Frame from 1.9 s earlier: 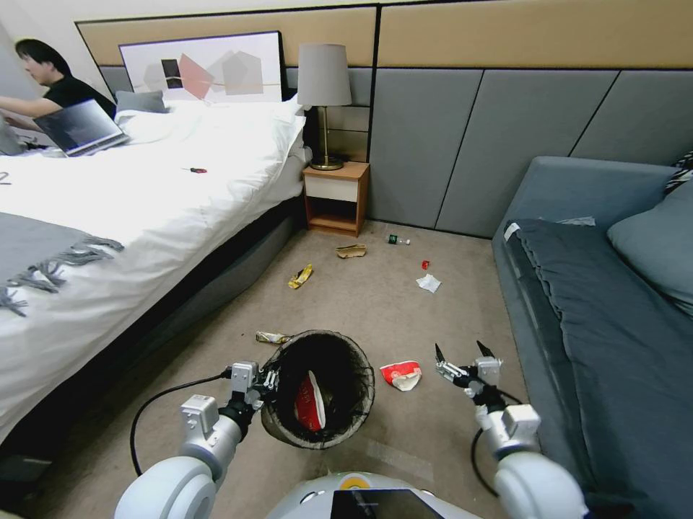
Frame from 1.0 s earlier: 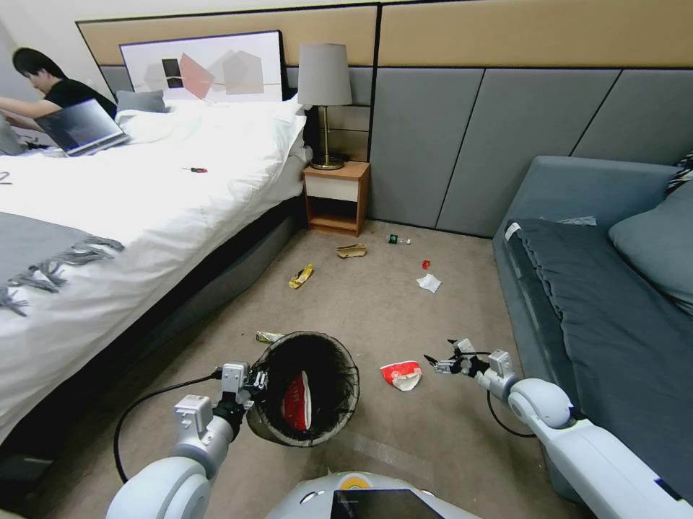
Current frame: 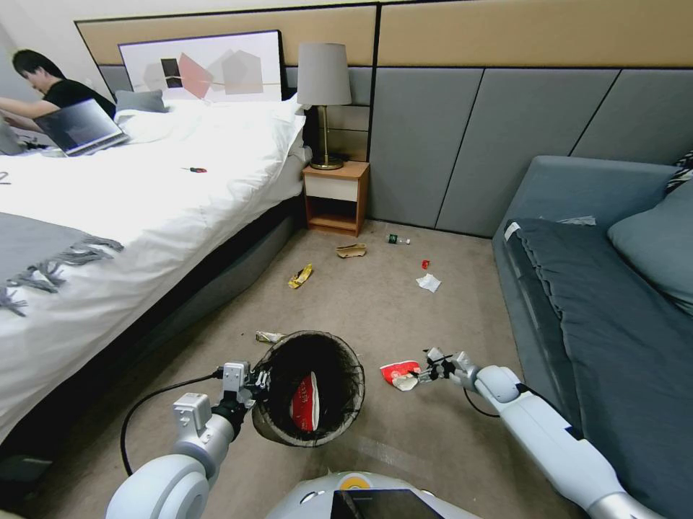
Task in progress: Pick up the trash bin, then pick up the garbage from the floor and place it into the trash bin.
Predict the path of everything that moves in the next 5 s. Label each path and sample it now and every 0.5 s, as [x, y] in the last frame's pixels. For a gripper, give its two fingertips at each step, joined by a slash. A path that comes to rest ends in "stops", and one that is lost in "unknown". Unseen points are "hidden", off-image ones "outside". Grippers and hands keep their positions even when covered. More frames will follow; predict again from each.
red and white paper bag: [402, 375] [402, 375] [402, 375] [402, 375] [402, 375] [401, 375] [399, 376] [398, 376] [401, 376] [400, 369] [387, 336]
robot's right gripper: [423, 353]/[408, 373] [415, 363]/[401, 383] [417, 370]/[403, 389] [419, 371]/[404, 389] [419, 368]/[405, 386] [414, 366]/[400, 383] [405, 369]/[392, 385] [398, 375]/[389, 385] [395, 381]/[393, 383] [404, 370]/[404, 370] [422, 321]/[422, 321]

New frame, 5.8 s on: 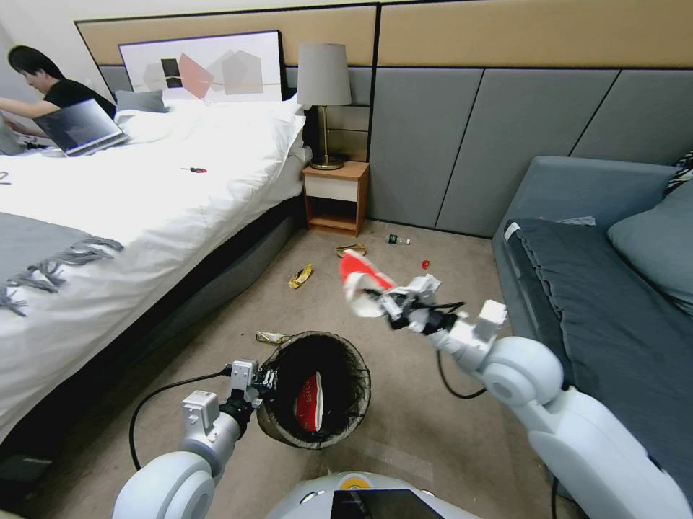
red and white paper bag: [366, 284] [340, 316] [315, 347] [305, 383] [314, 398] [319, 397] [317, 394] [316, 392] stops
white crumpled tissue: [429, 283] [429, 283] [429, 283] [429, 283] [429, 283] [429, 283] [429, 283] [428, 283] [427, 283] [415, 280] [391, 275]
robot's right gripper: [352, 291]/[352, 291] [298, 328]/[298, 328] [297, 362]/[296, 362] [308, 354]/[299, 371] [328, 339]/[305, 381] [348, 318]/[320, 359] [435, 274]/[394, 292] [504, 308]/[454, 311] [520, 328]/[465, 326] [521, 335]/[466, 331] [517, 333]/[463, 329]

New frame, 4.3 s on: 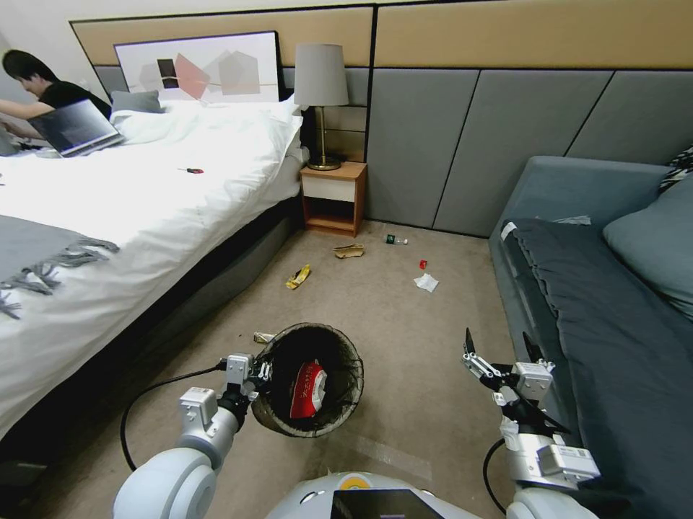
white crumpled tissue: [426, 282] [398, 277] [384, 275] [382, 275] [383, 280] [385, 287] [387, 296] [390, 314] [394, 331] [398, 354] [404, 381]
robot's left gripper: [273, 351]/[275, 351] [273, 352]/[275, 353] [272, 352]/[274, 353] [271, 356]/[273, 356] [264, 358]/[267, 358] [259, 354]/[262, 354] [260, 355]/[262, 355] [261, 355]/[264, 355] [261, 356]/[264, 356] stops
robot's right gripper: [521, 335]/[466, 331] [518, 334]/[463, 330] [519, 333]/[466, 328] [520, 336]/[467, 330] [511, 337]/[461, 333] [504, 337]/[454, 333] [497, 340]/[448, 336] [496, 339]/[447, 336] stops

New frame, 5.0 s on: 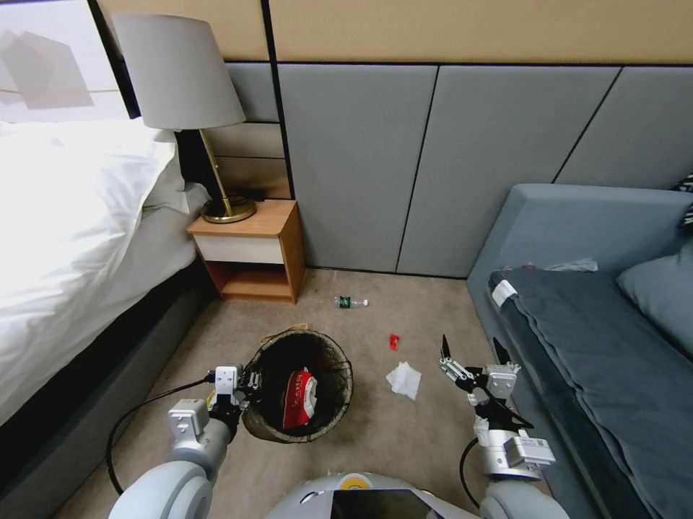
robot's right gripper: [491, 340]/[443, 337] [487, 341]/[441, 339] [460, 352]/[425, 358] [435, 373]/[407, 384] [437, 384]/[411, 393] [437, 383]/[412, 391] [429, 376]/[405, 384] [421, 377]/[398, 384] [415, 380]/[391, 386] stops

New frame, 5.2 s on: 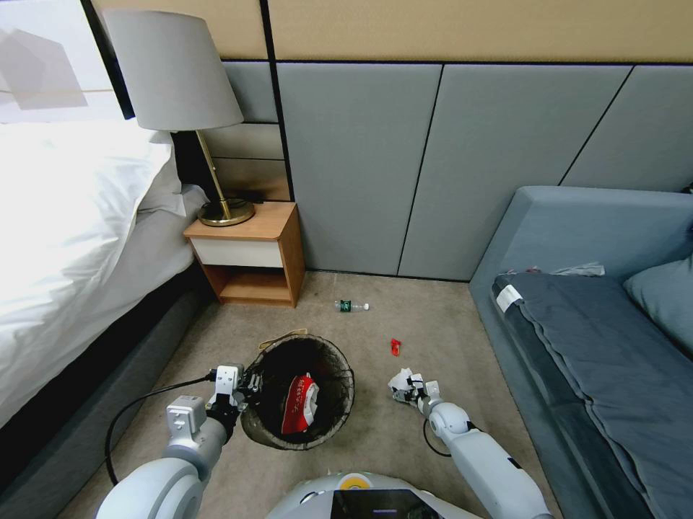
white crumpled tissue: [406, 387] [406, 386] [407, 384] [408, 381] [411, 350] [400, 322] [368, 307] [332, 321] [299, 346] [301, 354] [318, 396]
robot's right gripper: [416, 384]/[393, 389] [414, 384]/[393, 388] [407, 384]/[397, 387] [406, 383]/[406, 383] [415, 362]/[415, 362] [401, 320]/[401, 320] [367, 299]/[367, 299] [329, 317]/[329, 317] [293, 348]/[293, 348] [298, 352]/[297, 354] [309, 342]/[292, 364]

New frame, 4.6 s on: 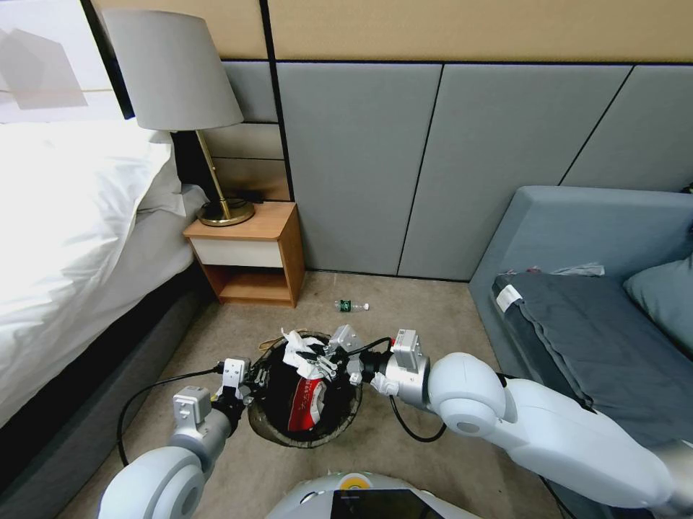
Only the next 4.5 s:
black lined trash bin: [305, 390] [305, 388] [305, 388] [305, 388] [304, 388] [297, 391] stops
red and white paper bag: [312, 400] [312, 398] [312, 397] [312, 397] [310, 397] [303, 401] [299, 403] stops
white crumpled tissue: [303, 355] [322, 407] [327, 411] [328, 411] [326, 411] [319, 414] stops
robot's left gripper: [271, 359]/[274, 359] [271, 358]/[273, 358] [271, 357]/[274, 357] [271, 357]/[274, 357] [271, 357]/[274, 357] [271, 356]/[273, 356] [262, 363]/[265, 363] [257, 369]/[259, 369] stops
robot's right gripper: [300, 351]/[297, 355] [312, 340]/[292, 367] [321, 336]/[293, 375] [321, 335]/[293, 375] [321, 330]/[293, 369] [349, 277]/[313, 307] [429, 276]/[390, 287] [472, 341]/[427, 344] stops

